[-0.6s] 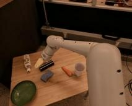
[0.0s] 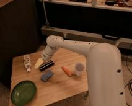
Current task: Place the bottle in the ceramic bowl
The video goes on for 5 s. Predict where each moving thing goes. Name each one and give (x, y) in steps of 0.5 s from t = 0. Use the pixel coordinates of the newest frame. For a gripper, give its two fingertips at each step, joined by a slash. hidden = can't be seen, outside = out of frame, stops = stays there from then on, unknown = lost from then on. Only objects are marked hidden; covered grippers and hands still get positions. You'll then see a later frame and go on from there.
robot's right gripper: (35, 68)/(44, 61) (35, 68)/(44, 61) (35, 68)/(44, 61) (34, 67)/(44, 60) (24, 61)/(35, 53) (18, 57)/(30, 51) (18, 57)/(30, 51) (19, 59)/(32, 54) (20, 59)/(33, 55) (21, 61)/(33, 57) (19, 62)/(32, 58)

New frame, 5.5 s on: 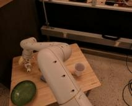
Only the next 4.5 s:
white labeled bottle: (27, 63) (27, 63) (27, 63) (27, 64) (25, 69) (24, 75) (23, 80) (23, 86) (23, 90) (24, 89)
robot's right gripper: (20, 64)/(32, 60) (21, 66)/(31, 63) (23, 65)/(26, 64) (27, 62)/(28, 62) (30, 66)/(31, 66) (27, 74)/(27, 74) (25, 82)/(25, 82) (22, 89)/(23, 84) (24, 96)/(28, 84) (23, 93)/(28, 82)

